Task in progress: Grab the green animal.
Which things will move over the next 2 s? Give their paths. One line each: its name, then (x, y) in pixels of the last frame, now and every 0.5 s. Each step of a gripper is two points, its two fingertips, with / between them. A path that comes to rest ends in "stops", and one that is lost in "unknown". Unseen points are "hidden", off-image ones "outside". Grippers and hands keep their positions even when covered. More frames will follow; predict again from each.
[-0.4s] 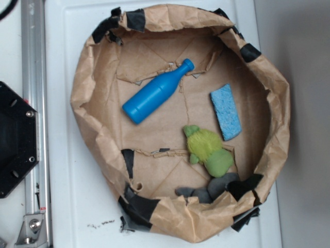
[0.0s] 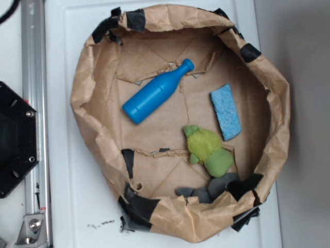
green plush animal: (208, 150) (208, 150) (208, 150) (216, 156) (219, 159)
blue sponge: (226, 112) (226, 112) (226, 112) (233, 112) (236, 113)
gray plush toy: (211, 191) (211, 191) (211, 191) (216, 196) (216, 198)
black robot gripper: outside (137, 106)/(173, 88) (180, 121)/(214, 106) (194, 145)/(223, 129) (203, 158)/(225, 143)

